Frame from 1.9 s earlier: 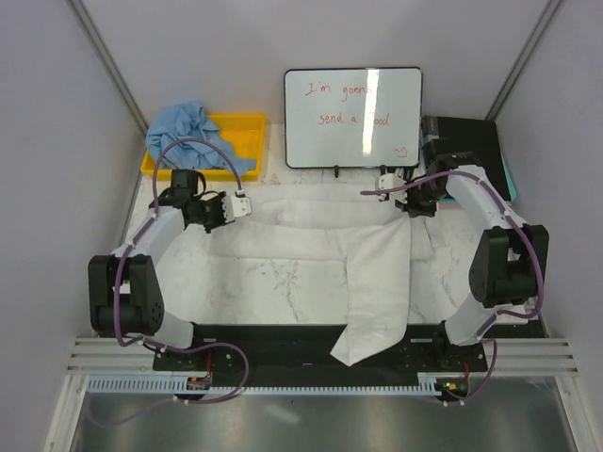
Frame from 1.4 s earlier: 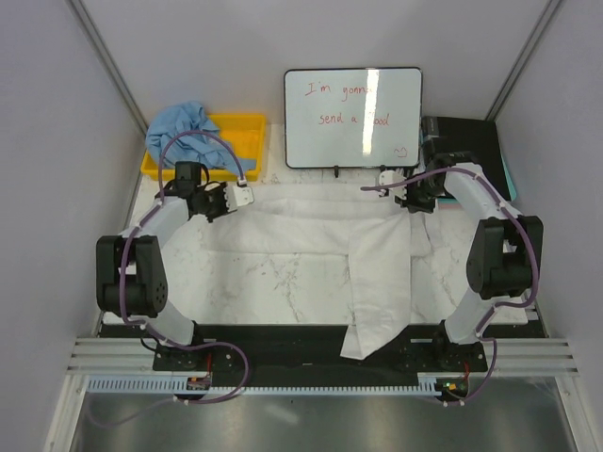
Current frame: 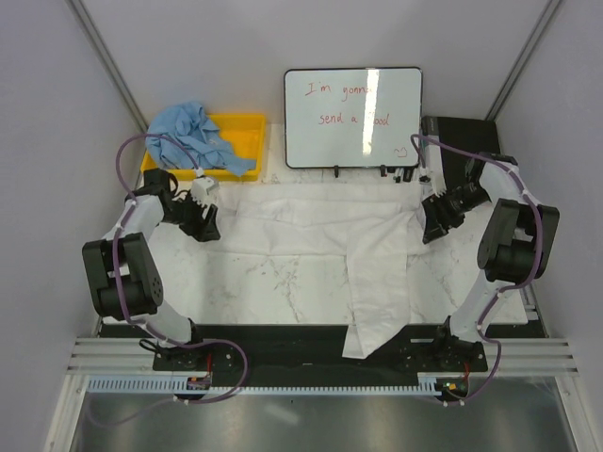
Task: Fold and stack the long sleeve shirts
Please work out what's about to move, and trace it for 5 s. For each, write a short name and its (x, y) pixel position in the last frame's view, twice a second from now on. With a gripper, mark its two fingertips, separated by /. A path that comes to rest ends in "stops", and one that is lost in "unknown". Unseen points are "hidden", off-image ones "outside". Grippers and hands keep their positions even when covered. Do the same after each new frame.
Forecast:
robot's left gripper: (207, 227)/(220, 237) (209, 244)/(220, 250) (215, 252)/(215, 252) (205, 256)/(205, 256) (195, 235)/(204, 241) (229, 236)/(235, 244) (233, 239)/(242, 257) (325, 337)/(307, 360) (359, 343)/(345, 358) (386, 343)/(367, 361) (372, 342)/(372, 342)
robot's right gripper: (424, 241)/(433, 234) (420, 248)/(425, 247) (424, 252)/(424, 252) (420, 261)/(420, 261) (434, 234)/(443, 232) (425, 246)/(430, 245) (433, 244)/(444, 238) (422, 242)/(431, 236) (420, 244)/(429, 238) stops

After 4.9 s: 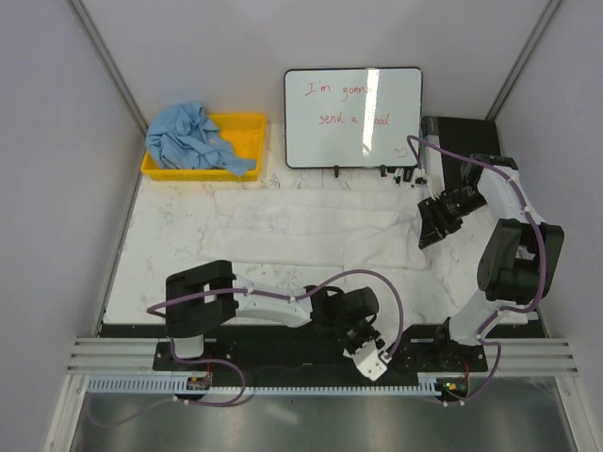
white long sleeve shirt: (333, 249) (327, 240) (322, 234) stops
robot's left gripper: (375, 343)/(368, 349) (368, 242)/(368, 242) (304, 253)/(309, 257) (315, 240)/(327, 256) (318, 241)/(329, 254) (320, 244)/(331, 257) (323, 245)/(323, 245) (309, 225)/(309, 225) (287, 221)/(287, 221) (315, 244)/(329, 262) (319, 248)/(322, 250)
robot's right gripper: (419, 246)/(428, 241) (414, 228)/(424, 221) (387, 226)/(396, 219) (395, 233)/(403, 229) (403, 237)/(412, 234) (404, 239)/(413, 236) (406, 239)/(414, 236) (407, 230)/(416, 226) (407, 223)/(414, 220) (403, 225)/(413, 222) (403, 229)/(413, 226)

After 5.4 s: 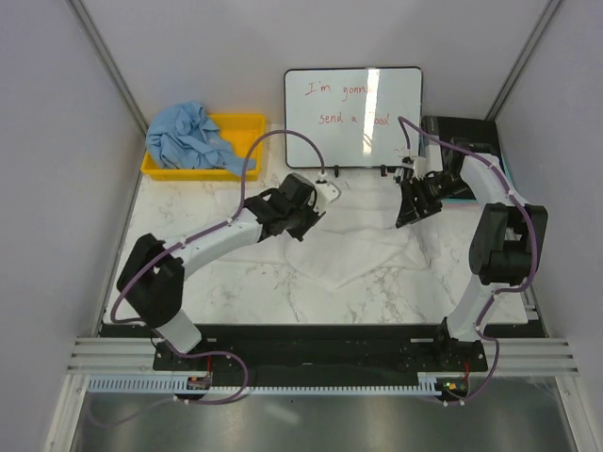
white long sleeve shirt: (322, 234) (322, 234) (322, 234) (322, 234) (322, 234) (322, 234) (322, 233) (322, 232) (323, 225) (327, 216) (324, 221)
robot's left gripper: (308, 229)/(308, 229) (304, 232)/(304, 232) (305, 241)/(305, 241) (303, 241)/(303, 241) (295, 237)/(295, 237) (286, 224)/(298, 246) (304, 231)/(318, 251) (302, 218)/(302, 218) (311, 178)/(311, 178) (338, 120)/(338, 120) (343, 147)/(343, 147)
robot's right gripper: (396, 225)/(408, 221) (349, 222)/(355, 194) (322, 244)/(322, 215) (315, 222)/(315, 222) (318, 223)/(318, 223) (317, 221)/(317, 221) (317, 219)/(317, 219) (328, 213)/(334, 193) (383, 194)/(395, 180) (396, 198)/(409, 186) (394, 197)/(405, 186)

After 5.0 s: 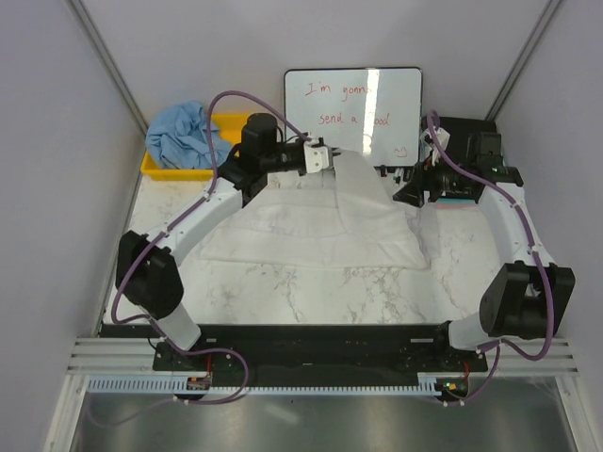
robot's left gripper: (341, 153)/(341, 153) (300, 213)/(300, 213) (278, 238)/(269, 256) (263, 234)/(269, 244) (256, 246)/(265, 249) (257, 251)/(263, 252) (260, 250)/(260, 250) (244, 243)/(244, 243) (234, 212)/(234, 212) (233, 212)/(233, 212) (226, 194)/(236, 204)
robot's right gripper: (394, 196)/(405, 186) (391, 196)/(401, 186) (370, 214)/(378, 204) (372, 232)/(381, 224) (378, 240)/(388, 233) (379, 244)/(390, 237) (383, 245)/(394, 239) (389, 245)/(400, 238) (390, 248)/(397, 243) (388, 238)/(395, 232) (373, 227)/(381, 222)

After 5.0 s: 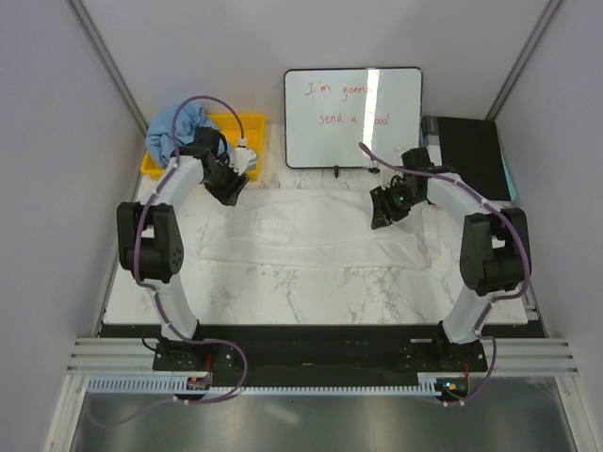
white long sleeve shirt: (320, 229) (319, 229) (318, 234) (315, 259) (316, 260) (325, 252) (330, 247) stops
robot's left gripper: (226, 194)/(236, 204) (232, 205)/(239, 216) (229, 235)/(234, 247) (245, 244)/(248, 257) (248, 260)/(250, 272) (247, 260)/(250, 272) (243, 272)/(244, 285) (265, 282)/(263, 296) (260, 206)/(262, 239) (238, 250)/(235, 273) (232, 271)/(227, 291)
robot's right gripper: (373, 227)/(381, 222) (374, 236)/(383, 232) (375, 237)/(386, 230) (387, 236)/(398, 229) (394, 249)/(403, 243) (387, 225)/(395, 217) (399, 214)/(407, 205) (403, 207)/(415, 194) (343, 193)/(357, 165) (315, 348)/(305, 326) (290, 338)/(285, 323)

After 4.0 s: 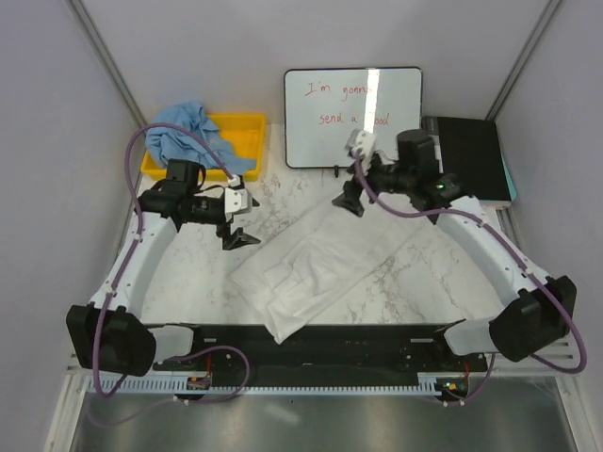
white long sleeve shirt: (334, 247) (334, 247) (334, 247) (334, 247) (334, 247) (334, 247) (334, 246) (335, 245) (345, 237) (354, 229) (359, 223)
robot's left gripper: (258, 206)/(259, 239) (238, 255)/(235, 277) (232, 271)/(228, 291) (236, 270)/(231, 289) (238, 263)/(235, 286) (241, 268)/(237, 287) (244, 284)/(240, 296) (244, 291)/(244, 291) (251, 265)/(251, 265) (292, 228)/(292, 228) (326, 202)/(326, 202)
robot's right gripper: (333, 202)/(345, 173) (313, 348)/(303, 327) (290, 337)/(285, 322) (287, 333)/(283, 322) (287, 333)/(283, 323) (287, 331)/(283, 321) (286, 327)/(285, 321) (281, 323)/(281, 323) (282, 304)/(282, 304) (324, 274)/(324, 274) (357, 252)/(357, 252)

